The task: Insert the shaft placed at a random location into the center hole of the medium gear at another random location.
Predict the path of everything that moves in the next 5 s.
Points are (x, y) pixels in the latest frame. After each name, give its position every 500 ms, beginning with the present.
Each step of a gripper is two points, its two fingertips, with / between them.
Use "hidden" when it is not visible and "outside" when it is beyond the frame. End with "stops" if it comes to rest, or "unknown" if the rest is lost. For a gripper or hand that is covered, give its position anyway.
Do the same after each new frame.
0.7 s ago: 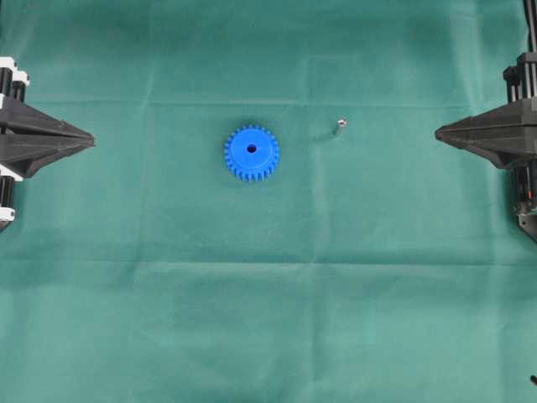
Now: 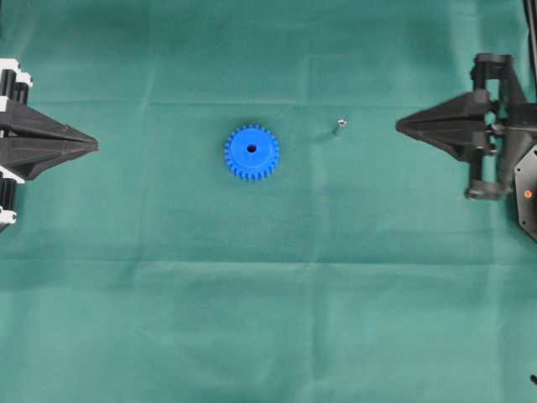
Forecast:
small metal shaft: (340, 127) (340, 127) (340, 127) (340, 126) (340, 123) (343, 112) (335, 111) (290, 121) (253, 129) (252, 137) (250, 136)
robot's right gripper: (391, 128)/(392, 120) (344, 140)/(355, 94) (331, 138)/(344, 97) (335, 124)/(338, 114) (335, 122)/(337, 115) (343, 106)/(345, 99) (337, 107)/(339, 100) (280, 119)/(282, 111) (245, 122)/(246, 114) (245, 134)/(246, 126) (243, 132)/(245, 125)

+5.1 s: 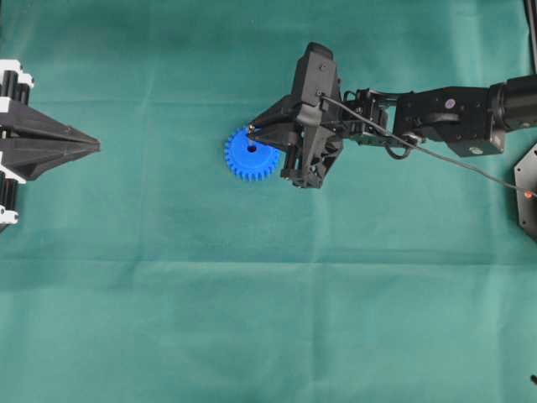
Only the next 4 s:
small metal shaft: (250, 136) (248, 142) (248, 141) (250, 140) (250, 142) (251, 144) stops
robot's right gripper: (243, 132)/(244, 125) (237, 142)/(239, 135) (237, 133)/(239, 126) (241, 135)/(243, 128) (241, 138)/(243, 131) (244, 145)/(246, 138) (244, 144)/(245, 138) (239, 166)/(249, 122) (235, 153)/(244, 108)

